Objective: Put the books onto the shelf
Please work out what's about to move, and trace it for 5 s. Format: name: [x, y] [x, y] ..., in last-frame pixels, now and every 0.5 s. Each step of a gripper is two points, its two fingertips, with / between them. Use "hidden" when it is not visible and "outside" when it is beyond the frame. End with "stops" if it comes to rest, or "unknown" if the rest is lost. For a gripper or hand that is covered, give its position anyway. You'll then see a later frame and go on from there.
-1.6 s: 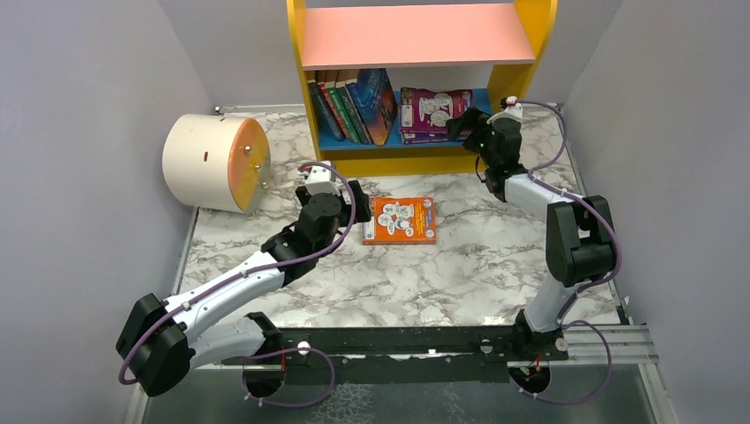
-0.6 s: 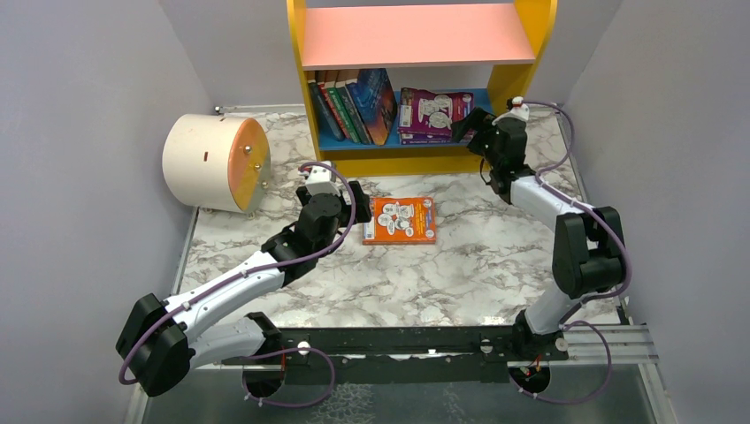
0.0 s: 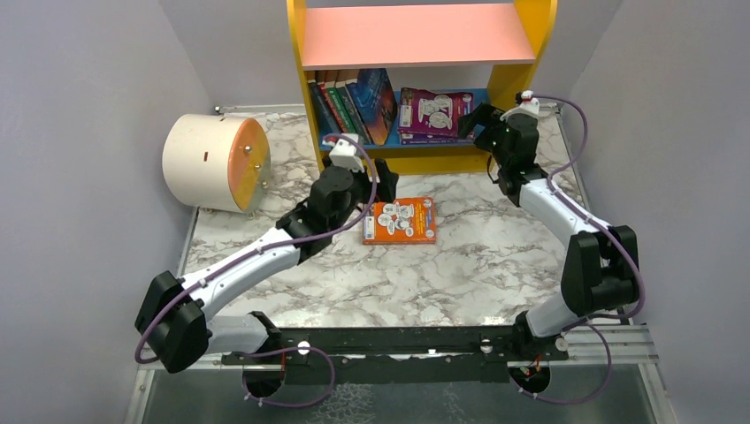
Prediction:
robot's left gripper: [362, 171]/[397, 175] [396, 143]/[429, 152] [391, 132]/[424, 139] [393, 126]/[424, 134] stops
robot's right gripper: [462, 118]/[490, 129] [463, 119]/[493, 129] [463, 122]/[492, 131] [460, 125]/[489, 134] [457, 129]/[486, 137] [454, 126]/[482, 134] [447, 127]/[475, 135] [446, 124]/[474, 131] stops

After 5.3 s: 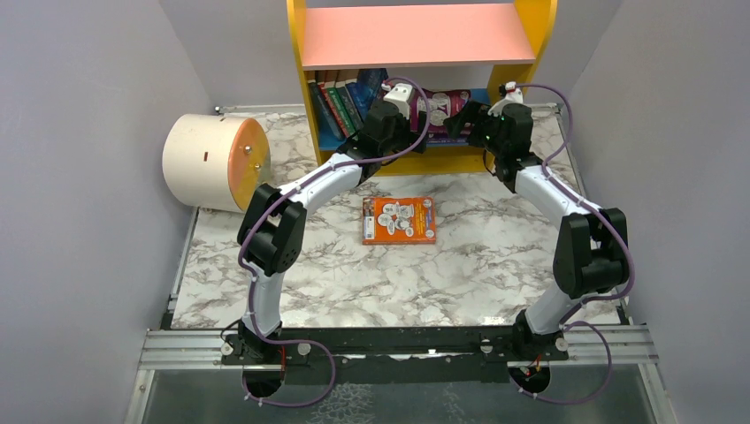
robot's left gripper: [397, 127]/[427, 134] [398, 127]/[428, 135] [400, 131]/[430, 138] [400, 133]/[430, 141] [400, 133]/[430, 141] [400, 134]/[430, 141] [392, 136]/[424, 141] [389, 133]/[421, 136] [383, 179]/[416, 186] [354, 222]/[386, 227] [348, 229]/[379, 230]
robot's right gripper: [445, 121]/[472, 127] [445, 121]/[472, 127] [446, 120]/[473, 126] [446, 120]/[473, 126] [446, 122]/[474, 128] [447, 122]/[474, 128] [450, 122]/[478, 130] [461, 124]/[490, 132] [454, 175]/[482, 180] [431, 228]/[458, 230] [424, 230]/[448, 232]

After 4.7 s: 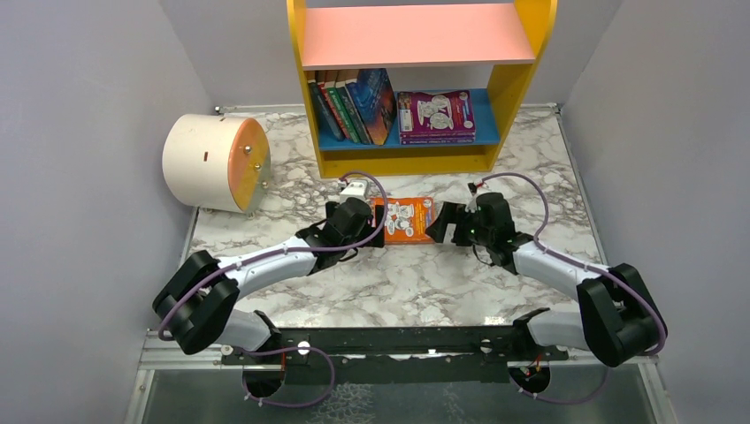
robot's left gripper: [350, 227]/[382, 230] [351, 230]/[381, 231] [360, 234]/[389, 235] [361, 232]/[390, 234] [363, 230]/[391, 232] [366, 227]/[394, 229] [359, 223]/[388, 223] [365, 212]/[391, 212] stops
robot's right gripper: [427, 230]/[453, 232] [419, 234]/[443, 235] [406, 237]/[430, 237] [408, 233]/[433, 235] [408, 230]/[432, 232] [411, 228]/[435, 232] [412, 222]/[437, 228] [410, 217]/[435, 222] [413, 218]/[434, 222] [424, 219]/[432, 220] [426, 217]/[433, 219]

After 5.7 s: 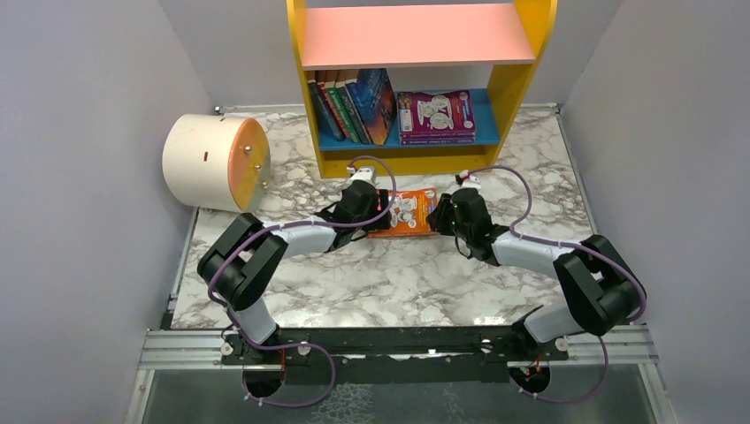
orange book: [403, 212] [405, 210] [408, 203] [409, 200] [412, 185] [415, 170] [421, 155] [425, 143] [429, 135] [433, 129] [437, 124]
robot's left gripper: [370, 215]/[391, 216] [371, 211]/[393, 212] [374, 203]/[394, 205] [374, 201]/[394, 203] [375, 186]/[395, 188] [378, 175]/[399, 177] [380, 160]/[401, 162] [383, 149]/[405, 152] [385, 140]/[408, 143] [389, 137]/[412, 140] [391, 134]/[413, 137]
robot's right gripper: [428, 217]/[435, 218] [429, 215]/[436, 216] [432, 209]/[439, 209] [433, 207]/[440, 207] [435, 190]/[441, 190] [439, 176]/[446, 176] [443, 161]/[450, 161] [448, 150]/[455, 150] [451, 144]/[458, 144] [454, 136]/[461, 136] [454, 131]/[461, 131]

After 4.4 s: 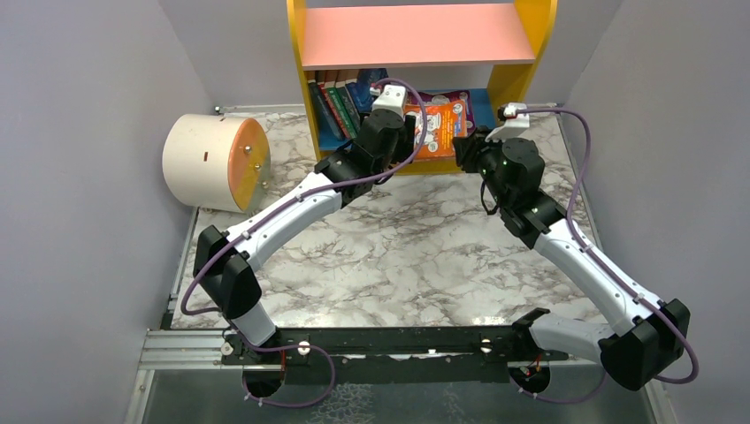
orange book: [432, 130] [436, 125] [438, 134] [436, 152] [467, 179] [486, 192] [486, 192] [488, 193] [486, 192] [479, 194] [471, 197]
robot's left gripper: [389, 138]/[411, 141] [391, 135]/[412, 139] [394, 129]/[416, 133] [409, 129]/[430, 134] [430, 129]/[450, 135] [412, 168]/[437, 177] [422, 197]/[449, 207] [442, 194]/[467, 202] [448, 197]/[472, 204] [436, 205]/[459, 212] [429, 197]/[454, 204]
robot's right gripper: [453, 139]/[460, 139] [454, 132]/[461, 132] [455, 125]/[461, 126] [448, 118]/[454, 118] [450, 121]/[453, 121] [456, 172]/[478, 176] [481, 196]/[501, 207] [516, 193]/[534, 208] [512, 200]/[525, 212] [514, 209]/[515, 210] [500, 216]/[501, 217]

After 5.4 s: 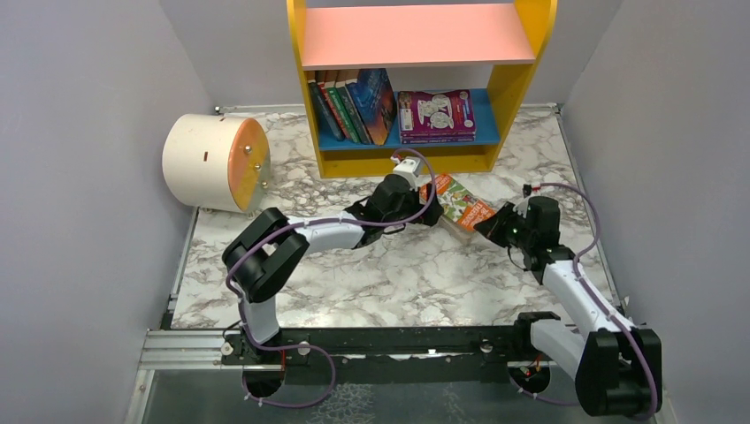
orange book: [458, 203] [455, 206] [454, 207] [453, 207] [448, 207] [442, 207] [439, 206] [438, 205] stops
robot's left gripper: [417, 203]/[442, 209] [422, 207]/[447, 212] [421, 217]/[447, 221] [418, 223]/[444, 227] [417, 220]/[443, 222] [415, 216]/[441, 219] [416, 211]/[442, 213] [416, 209]/[441, 211] [413, 212]/[438, 213] [413, 208]/[438, 210] [422, 203]/[446, 204]
robot's right gripper: [477, 225]/[477, 226] [472, 222]/[478, 224] [476, 202]/[495, 210] [474, 201]/[493, 209] [446, 216]/[463, 220] [445, 217]/[461, 221] [444, 216]/[459, 220] [442, 216]/[458, 219] stops

